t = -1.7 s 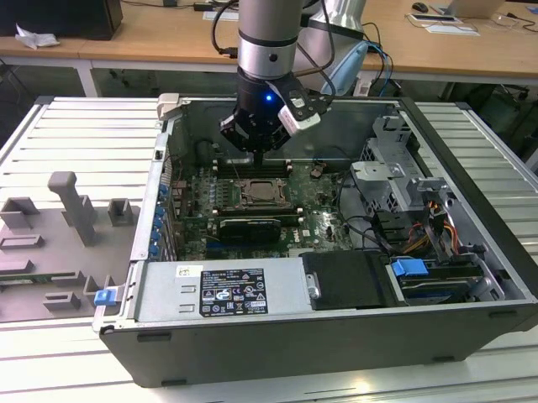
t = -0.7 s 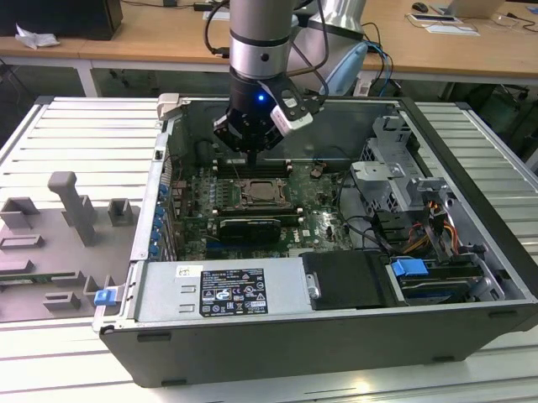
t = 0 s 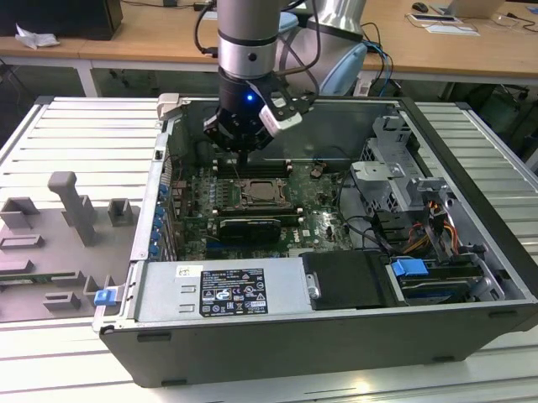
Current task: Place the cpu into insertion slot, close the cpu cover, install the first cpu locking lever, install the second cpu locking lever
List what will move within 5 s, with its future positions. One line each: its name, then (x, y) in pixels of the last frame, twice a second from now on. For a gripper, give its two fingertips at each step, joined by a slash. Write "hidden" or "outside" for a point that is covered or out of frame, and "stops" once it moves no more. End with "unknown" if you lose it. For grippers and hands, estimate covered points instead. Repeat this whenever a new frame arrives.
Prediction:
gripper: (241, 168)/(241, 168) (235, 168)/(235, 168) (228, 168)/(228, 168) (223, 168)/(222, 168) (221, 167)/(220, 167) (221, 162)/(220, 162) (222, 160)/(222, 160) (226, 160)/(226, 160) (229, 160)/(229, 160) stops

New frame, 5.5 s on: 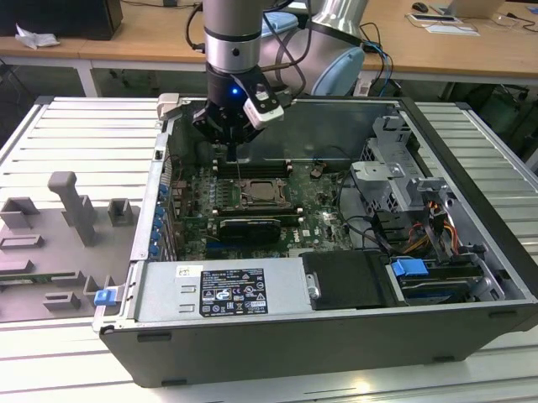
metal cpu locking lever: (239, 168) (243, 169) (248, 170) (253, 171) (257, 172) stops
gripper: (232, 160)/(231, 160) (232, 160)/(232, 160) (234, 161)/(234, 161) (239, 161)/(239, 161) (249, 163)/(249, 163) (251, 162)/(251, 162) (254, 165)/(254, 165) (258, 167)/(258, 167) (261, 167)/(260, 167) (262, 167)/(262, 167) (265, 169)/(265, 169)

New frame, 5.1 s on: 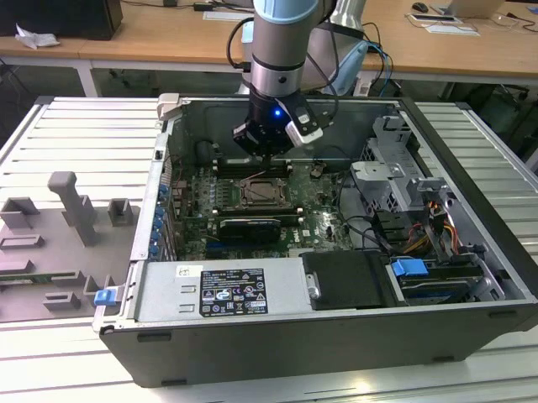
gripper: (266, 169)/(265, 169) (268, 171)/(268, 171) (268, 173)/(268, 173) (269, 175)/(268, 175) (269, 176)/(269, 176) (269, 177)/(269, 177) (269, 177)/(269, 177) (269, 178)/(269, 178) stops

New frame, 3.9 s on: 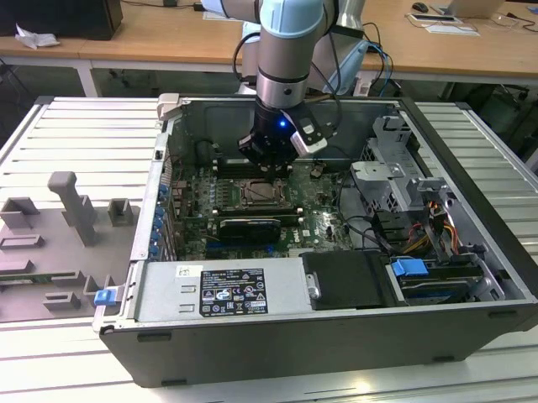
gripper: (270, 180)/(269, 180) (270, 181)/(269, 181) (270, 182)/(269, 182) (270, 180)/(269, 180) (270, 176)/(270, 176) (270, 177)/(270, 177) (270, 177)/(270, 177) (271, 177)/(270, 177) (272, 166)/(271, 166) stops

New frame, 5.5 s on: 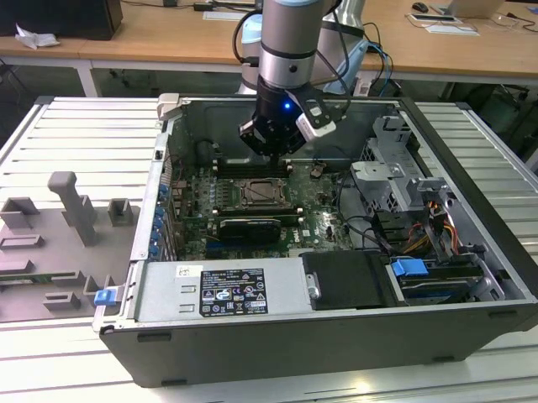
gripper: (272, 170)/(272, 170) (273, 172)/(272, 172) (273, 174)/(273, 174) (273, 176)/(273, 176) (274, 177)/(273, 177) (274, 178)/(274, 178) (274, 180)/(274, 180) (274, 181)/(274, 181) (275, 183)/(274, 183) (275, 188)/(275, 188) (272, 192)/(272, 192)

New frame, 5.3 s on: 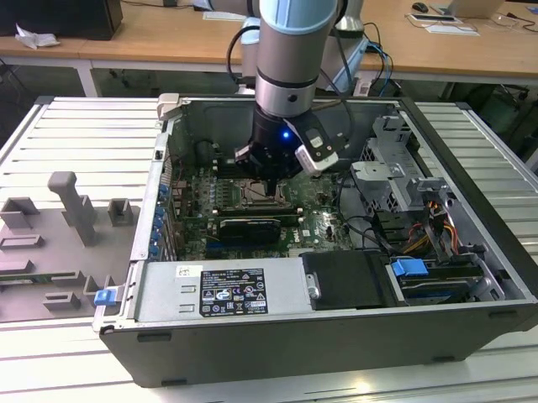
gripper: (271, 194)/(270, 194) (270, 197)/(270, 197) (262, 199)/(261, 199) (253, 202)/(252, 202) (247, 204)/(247, 204) (247, 204)/(246, 204) (244, 205)/(244, 205) stops

